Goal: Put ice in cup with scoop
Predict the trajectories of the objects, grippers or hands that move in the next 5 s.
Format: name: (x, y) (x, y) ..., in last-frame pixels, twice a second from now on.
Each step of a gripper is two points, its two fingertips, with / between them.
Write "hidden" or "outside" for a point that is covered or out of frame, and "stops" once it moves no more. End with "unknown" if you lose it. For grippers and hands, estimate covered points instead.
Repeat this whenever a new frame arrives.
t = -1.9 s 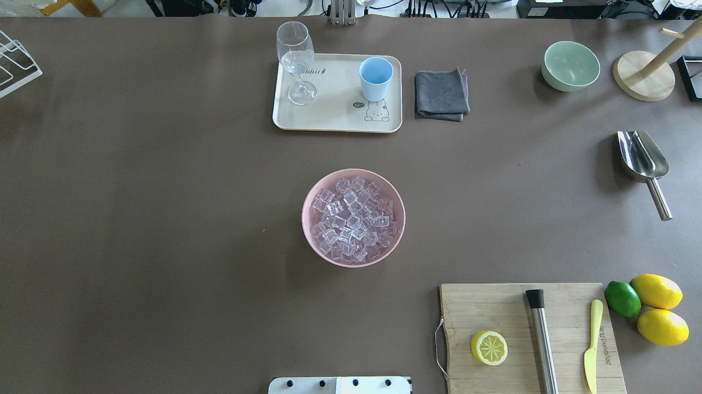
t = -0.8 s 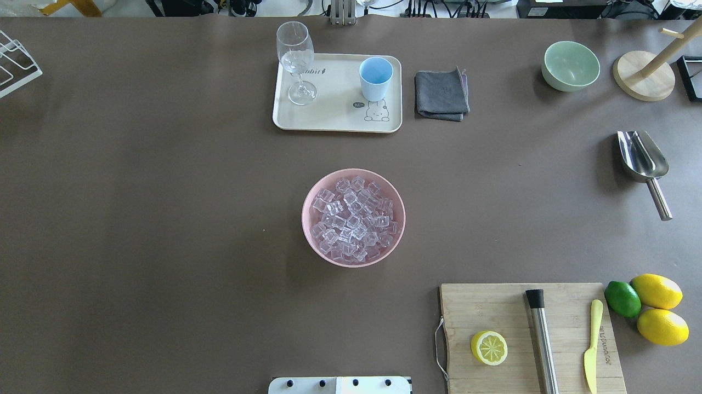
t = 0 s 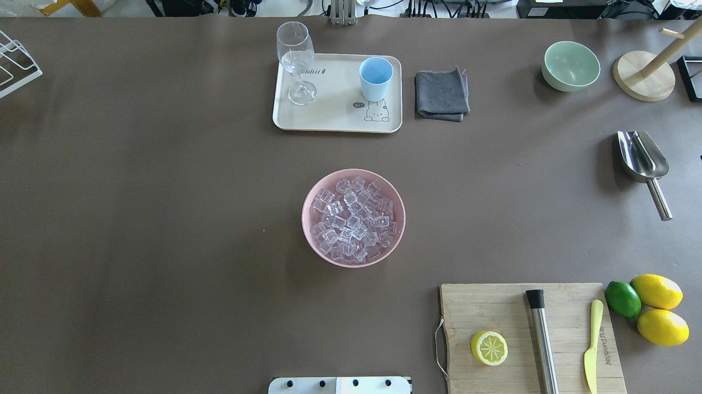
metal ice scoop: (645, 164) (645, 164) (645, 164) (645, 164) (644, 148) (644, 128) (634, 102) (592, 100) (541, 121) (513, 156) (495, 173)
robot's left gripper: outside outside (11, 143)/(37, 162) (110, 150)/(129, 174) (176, 172)/(191, 201) (233, 198)/(244, 233) (279, 215)/(288, 250) (285, 206)/(289, 244) (287, 194)/(287, 232) (295, 193)/(297, 231) (309, 208)/(312, 246)
robot's right gripper: outside (660, 175)/(700, 176) (642, 195)/(680, 195) (635, 198)/(667, 198) (640, 199)/(649, 198) (646, 168)/(655, 167) (655, 141)/(663, 136) (641, 123)/(646, 114) (578, 136)/(579, 125) (572, 166)/(570, 155) (561, 189)/(556, 178)

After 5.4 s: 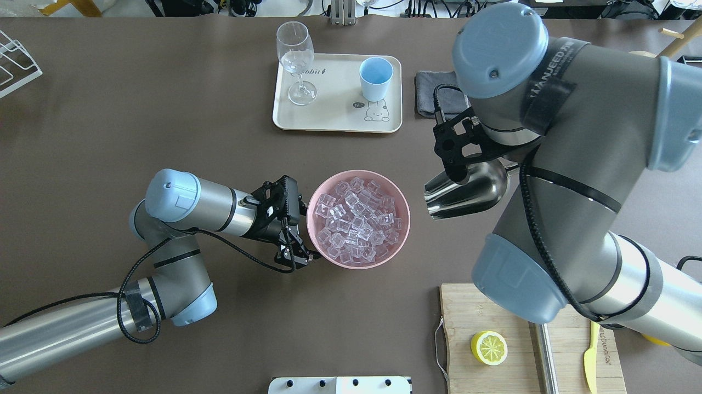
metal ice scoop: (478, 187) (446, 193) hidden hidden (416, 197) (402, 200) (392, 204) (389, 207) stops
pink bowl of ice: (358, 219) (359, 220) (360, 220) (360, 220) (360, 220) (363, 218) (368, 215) stops
robot's right gripper: (534, 174)/(529, 163) (501, 173)/(497, 163) (479, 185)/(475, 175) (477, 186)/(473, 177) (460, 186)/(457, 176) (451, 187)/(448, 178) (443, 193)/(441, 184) (452, 199)/(450, 190) (453, 202)/(452, 192) (436, 208)/(437, 198) (434, 218)/(435, 208)

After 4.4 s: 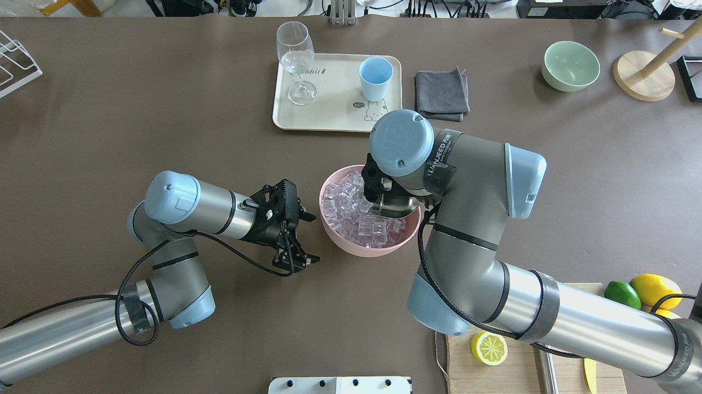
metal ice scoop: (388, 206) (387, 208) (386, 210) (389, 207) (392, 204) (396, 201) (425, 181) (456, 160) (450, 131) (440, 106) (427, 90)
robot's left gripper: (314, 222)/(317, 260) (313, 222)/(316, 260) (313, 224)/(315, 261) (313, 224)/(316, 261) (305, 216)/(309, 253) (277, 205)/(285, 241) (230, 190)/(245, 223) (157, 162)/(175, 193) (83, 148)/(108, 175) outside/(22, 171) outside
robot's right gripper: (441, 204)/(441, 194) (432, 217)/(433, 208) (437, 219)/(438, 210) (430, 220)/(431, 210) (443, 226)/(445, 216) (437, 228)/(440, 218) (456, 221)/(461, 212) (484, 202)/(490, 195) (476, 174)/(483, 169) (460, 146)/(469, 141) (449, 118)/(458, 114)

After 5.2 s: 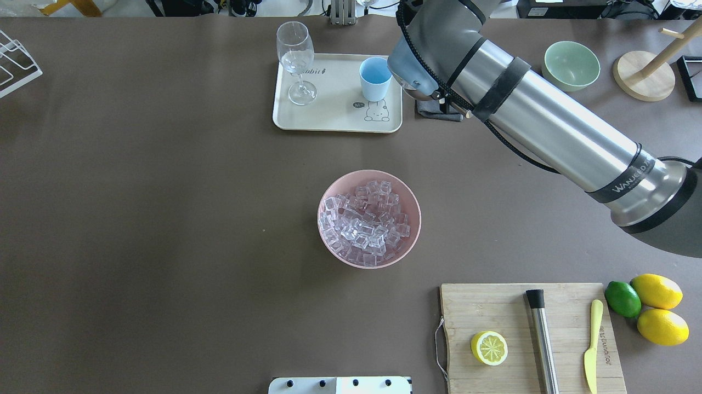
metal ice scoop: (422, 86) (417, 83) (413, 80) (412, 80) (412, 79) (438, 68) (492, 48) (578, 82) (618, 120) (635, 149) (641, 167)
robot's right gripper: (444, 114)/(453, 109) (435, 107)/(443, 103) (436, 106)/(445, 102) (436, 102)/(444, 97) (435, 100)/(443, 95) (450, 87)/(458, 82) (520, 73)/(529, 68) (605, 113)/(615, 108) (633, 164)/(645, 162) (644, 196)/(654, 195) (644, 207)/(654, 206)

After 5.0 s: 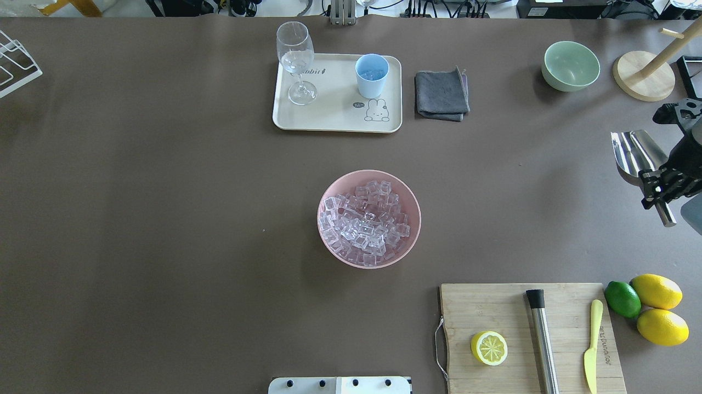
robot's right gripper: (644, 207)/(654, 207) (646, 212)/(656, 212) (644, 216)/(654, 216) (637, 212)/(650, 212) (623, 205)/(660, 205) (634, 174)/(677, 174) outside outside outside stops

